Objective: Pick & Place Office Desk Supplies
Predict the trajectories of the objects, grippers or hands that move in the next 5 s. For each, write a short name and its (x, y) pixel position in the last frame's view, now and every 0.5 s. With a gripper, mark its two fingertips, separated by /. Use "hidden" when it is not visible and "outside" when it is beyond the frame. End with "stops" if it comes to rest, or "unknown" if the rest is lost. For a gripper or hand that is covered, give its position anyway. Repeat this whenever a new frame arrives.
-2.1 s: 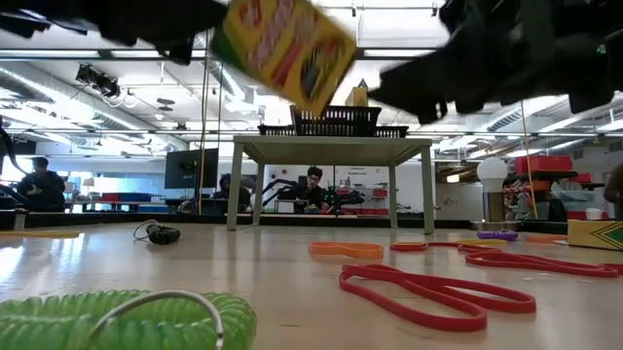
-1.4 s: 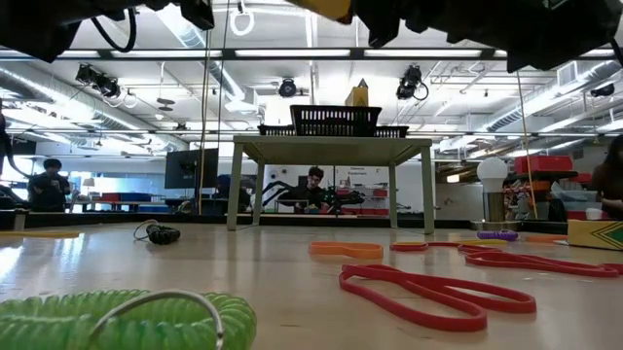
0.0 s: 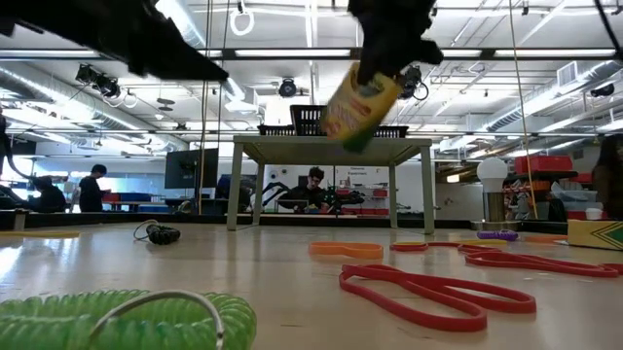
yellow and green Crayola crayon box: (359, 107) (376, 167) (365, 191) (360, 197) (360, 197) (360, 197) (360, 197) (344, 183) (333, 111) (333, 64) (336, 88)
robot's left gripper: (227, 77)/(227, 76) (237, 110)/(237, 110) (238, 117)/(238, 117) (238, 116)/(238, 116) (235, 105)/(234, 105) (215, 91)/(215, 90) (209, 90)/(209, 90) (210, 87)/(209, 87) (209, 90)/(209, 89) (210, 93)/(209, 93) (209, 98)/(209, 98)
robot's right gripper: (363, 86)/(371, 92) (372, 145)/(384, 149) (361, 166)/(373, 170) (347, 172)/(366, 178) (346, 130)/(370, 142) (344, 123)/(367, 130) (347, 159)/(373, 166) (347, 162)/(360, 167) (314, 21)/(326, 30) (334, 45)/(345, 51) (330, 74)/(341, 78)

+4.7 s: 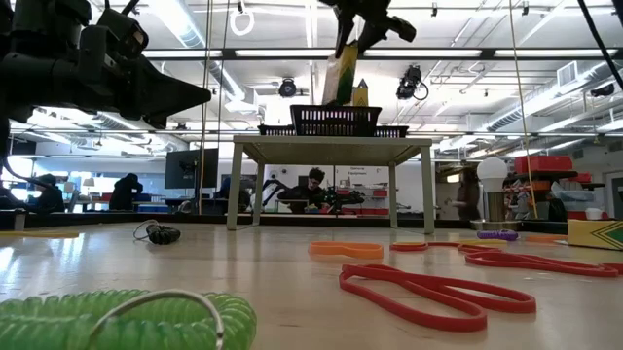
yellow and green Crayola crayon box: (340, 76) (334, 96) (333, 101) (332, 105) (332, 108) (332, 108) (329, 107) (323, 105) (333, 104) (338, 105) (340, 106)
robot's left gripper: (209, 95)/(209, 94) (209, 101)/(209, 101) (209, 103)/(209, 102) (209, 104)/(209, 103) (208, 106)/(208, 106) stops
robot's right gripper: (337, 57)/(348, 62) (329, 78)/(341, 82) (327, 88)/(338, 91) (323, 87)/(340, 91) (320, 76)/(336, 81) (315, 80)/(333, 86) (325, 93)/(339, 95) (322, 86)/(330, 89) (328, 82)/(337, 84) (336, 85)/(345, 87) (330, 83)/(346, 88)

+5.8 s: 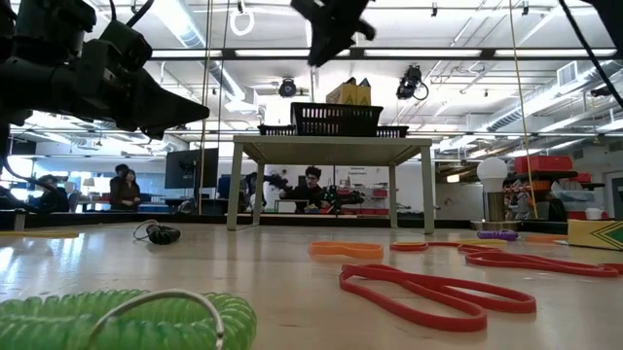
robot's left gripper: (208, 112)/(208, 112) (208, 115)/(207, 115) (208, 116)/(208, 116) (205, 123)/(205, 123) (216, 113)/(215, 112) (236, 113)/(235, 113) (190, 142)/(186, 141) (167, 133)/(157, 132) (169, 121)/(158, 120) (163, 123)/(150, 122) (121, 183)/(101, 184)
robot's right gripper: (312, 66)/(318, 67) (313, 103)/(314, 102) (320, 101)/(320, 100) (315, 67)/(315, 67) (335, 50)/(335, 50) (395, 110)/(395, 110) (402, 125)/(402, 125) stops

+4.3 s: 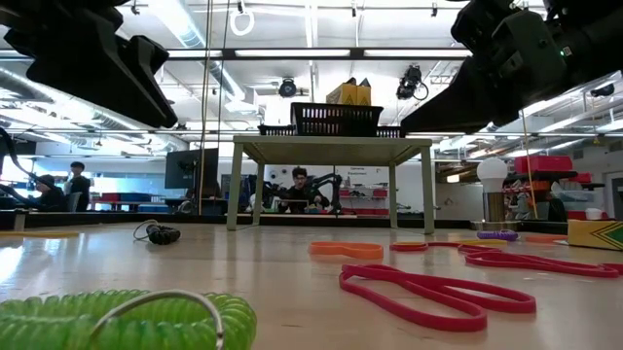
black coil keychain: (161, 234) (161, 234) (161, 234) (161, 234) (161, 234) (165, 233) (169, 234) (175, 234) (167, 234) (167, 230) (169, 229)
robot's left gripper: (169, 121)/(158, 120) (151, 134)/(136, 132) (150, 189)/(119, 199) (186, 200)/(149, 220) (180, 239)/(146, 258) (152, 234)/(152, 235) (162, 215)/(154, 219) (167, 236)/(157, 243) (162, 227)/(149, 235) (160, 238)/(147, 247) (201, 188)/(201, 188)

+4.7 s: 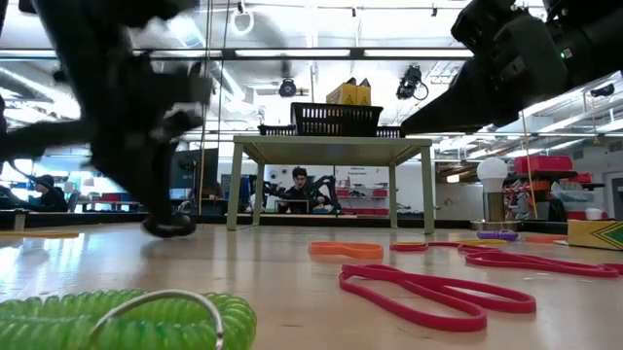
black coil keychain: (169, 227) (168, 231) (168, 235) (167, 236) (171, 235) (171, 235) (170, 236) (170, 236) (163, 236) (245, 178) (291, 147)
robot's left gripper: (162, 217)/(160, 218) (250, 152)/(250, 152) (291, 138)/(290, 138) (285, 163)/(284, 163) (174, 219)/(169, 220) (181, 240)/(179, 241) (191, 212)/(191, 212) (172, 223)/(169, 227) (179, 238)/(179, 239) (251, 175)/(251, 175) (290, 144)/(290, 143)
robot's right gripper: (403, 128)/(403, 128) (402, 129)/(402, 128) (388, 106)/(388, 107) (341, 169)/(338, 166) (333, 168)/(331, 166) (333, 169)/(332, 166) (333, 168)/(332, 166) (333, 168)/(332, 166) (333, 168)/(332, 166) (328, 163)/(333, 167) (305, 155)/(318, 164)

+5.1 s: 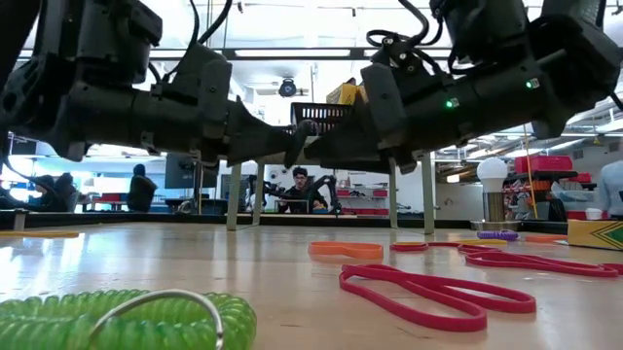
black coil keychain: (298, 143) (318, 114) (338, 85) (358, 56) hidden hidden hidden hidden hidden hidden hidden
robot's left gripper: (293, 143)/(294, 143) (311, 132)/(312, 132) (293, 130)/(298, 127) (225, 113)/(223, 104) (243, 113)/(241, 105) (244, 116)/(241, 108) (243, 121)/(241, 113) (243, 125)/(240, 117) (282, 136)/(281, 134) (306, 147)/(306, 146) (306, 150)/(306, 149)
robot's right gripper: (306, 152)/(320, 162) (303, 135)/(318, 149) (313, 141)/(315, 143) (353, 56)/(355, 58) (380, 63)/(382, 63) (366, 117)/(369, 118) (376, 107)/(387, 109) (407, 65)/(407, 65) (462, 94)/(461, 95) (488, 228)/(487, 230) (478, 250)/(479, 248)

